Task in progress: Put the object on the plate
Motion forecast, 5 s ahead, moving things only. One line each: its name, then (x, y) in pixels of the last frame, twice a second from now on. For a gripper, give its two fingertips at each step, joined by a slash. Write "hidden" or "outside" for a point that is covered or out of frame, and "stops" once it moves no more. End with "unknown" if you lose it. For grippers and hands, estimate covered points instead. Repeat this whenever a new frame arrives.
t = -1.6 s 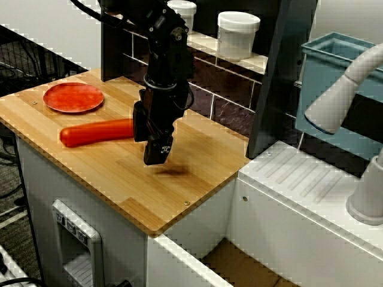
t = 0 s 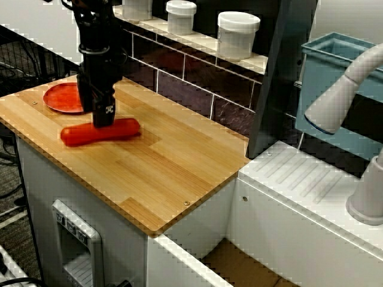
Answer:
red toy sausage: (100, 132) (99, 132) (99, 132) (100, 132) (97, 129) (87, 99) (76, 78) (69, 78) (63, 88) (64, 92) (63, 93)
black robot gripper: (103, 126)/(87, 111) (97, 120)/(82, 106) (105, 130)/(90, 114) (111, 139)/(98, 125) (108, 139)/(97, 126) (99, 108)/(86, 95) (89, 86)/(74, 75) (81, 86)/(66, 75) (75, 96)/(61, 84) (77, 102)/(61, 88) (79, 107)/(60, 90)

